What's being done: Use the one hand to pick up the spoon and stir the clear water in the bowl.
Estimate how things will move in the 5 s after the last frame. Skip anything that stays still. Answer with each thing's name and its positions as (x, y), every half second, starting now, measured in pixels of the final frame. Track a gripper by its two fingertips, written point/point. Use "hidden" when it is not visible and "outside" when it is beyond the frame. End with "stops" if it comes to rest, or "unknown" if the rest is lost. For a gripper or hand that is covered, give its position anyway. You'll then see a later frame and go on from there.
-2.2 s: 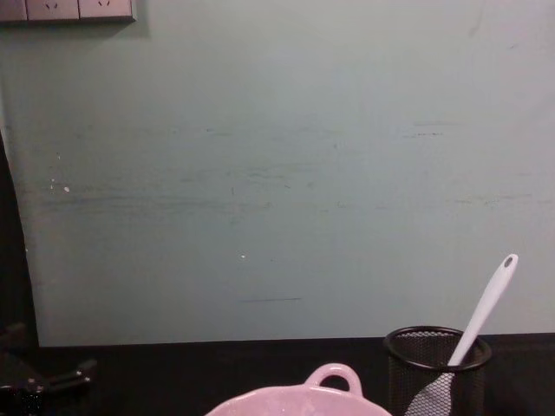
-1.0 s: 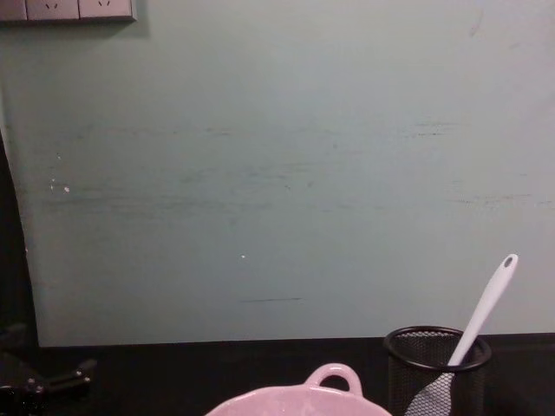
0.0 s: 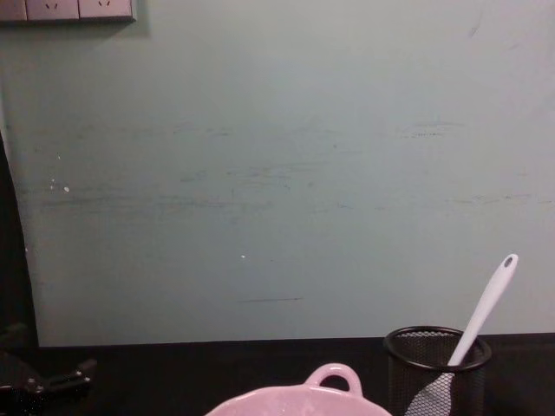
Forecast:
robot's right gripper: outside outside outside (524, 289)/outside (501, 263)/(549, 304) (480, 264)/(528, 302) (460, 262)/(507, 297) (460, 262)/(507, 297) (464, 261)/(510, 297) (469, 267)/(501, 292) (483, 276)/(493, 284)

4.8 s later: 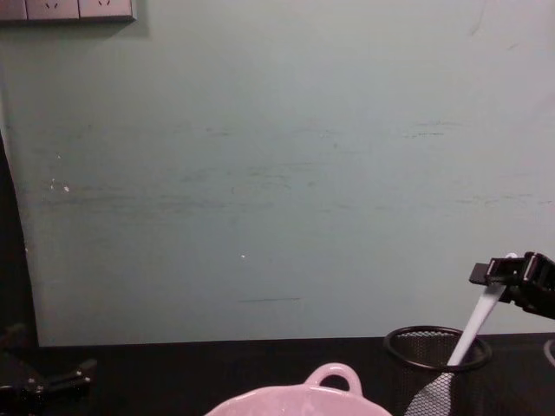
white silicone spatula spoon: (458, 354) (453, 352) (451, 335) (453, 263) (439, 186) (354, 198) (288, 309) (293, 371) (280, 377) (261, 370) (260, 358)
robot's right gripper: (477, 272)/(496, 287) (486, 278)/(492, 283) (476, 254)/(483, 258) (461, 181)/(468, 182) (446, 91)/(453, 93) (361, 97)/(368, 99) (287, 209)/(293, 209) (287, 280)/(293, 277) (283, 305)/(289, 302) (254, 293)/(260, 291) (241, 274)/(247, 272)

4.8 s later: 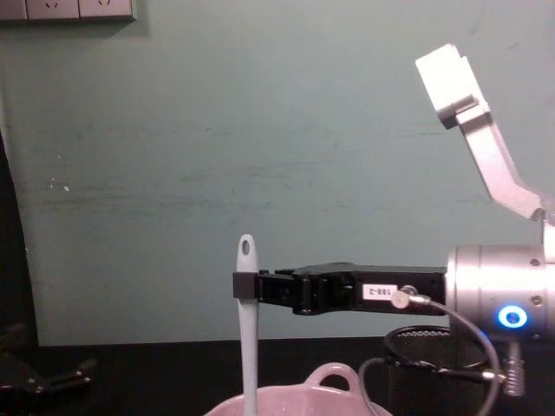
white silicone spatula spoon: (250, 367) (276, 346) (308, 344) (285, 369) (239, 360) (259, 342) (290, 333) (299, 357) (274, 360) (243, 346) (291, 339)
robot's right gripper: (240, 284)/(247, 281) (256, 257)/(262, 255) (300, 263)/(307, 260) (276, 283)/(282, 280) (226, 275)/(233, 272) (242, 248)/(249, 246) (288, 247)/(294, 244) (307, 268)/(313, 265) (246, 288)/(253, 283) (232, 259)/(239, 256) (282, 259)/(289, 256)

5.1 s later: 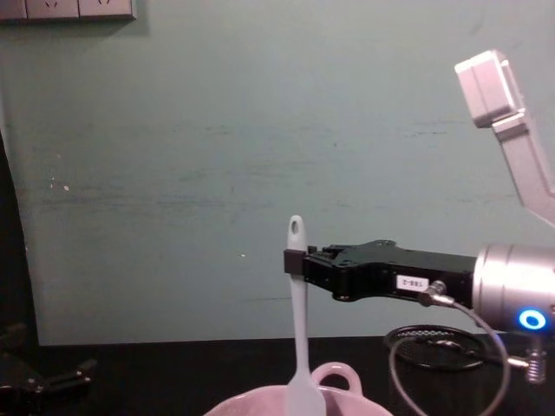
white silicone spatula spoon: (301, 338) (298, 357) (289, 344) (280, 330) (271, 338) (262, 360) (237, 369) (250, 352) (279, 337) (306, 352) (268, 374)
robot's right gripper: (290, 259)/(297, 255) (289, 271)/(296, 267) (233, 268)/(241, 265) (252, 248)/(259, 245) (290, 247)/(297, 244) (294, 266)/(301, 262) (226, 279)/(233, 276) (236, 266)/(243, 263) (272, 253)/(279, 250) (297, 265)/(304, 262) (257, 283)/(264, 279)

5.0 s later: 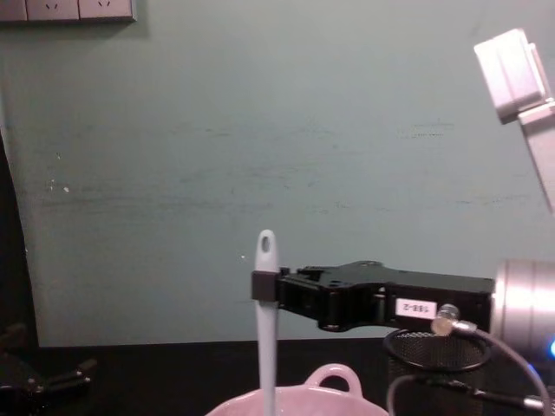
white silicone spatula spoon: (268, 374) (247, 362) (289, 349) (275, 351) (262, 353) (249, 355) (271, 362) (292, 369) (289, 371) (250, 367) (275, 354)
robot's right gripper: (257, 283)/(264, 279) (239, 275)/(246, 272) (277, 266)/(284, 263) (303, 273)/(310, 269) (257, 291)/(264, 287) (239, 266)/(246, 263) (277, 263)/(284, 260) (308, 276)/(315, 272) (270, 288)/(277, 285) (233, 282)/(240, 278) (263, 270)/(270, 267)

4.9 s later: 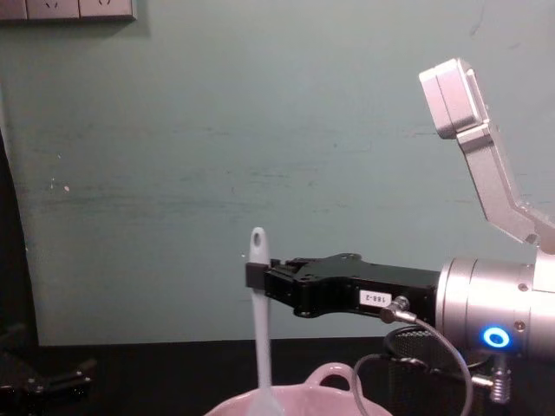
white silicone spatula spoon: (263, 354) (326, 353) (274, 386) (285, 369) (297, 352) (323, 351) (270, 379) (237, 372) (272, 342) (261, 355) (250, 368)
robot's right gripper: (253, 272)/(260, 269) (311, 270)/(318, 266) (261, 297)/(269, 293) (230, 283)/(237, 279) (278, 271)/(285, 267) (319, 264)/(326, 260) (266, 288)/(273, 285) (221, 281)/(229, 278) (281, 256)/(288, 253) (320, 268)/(327, 265) (259, 298)/(267, 294)

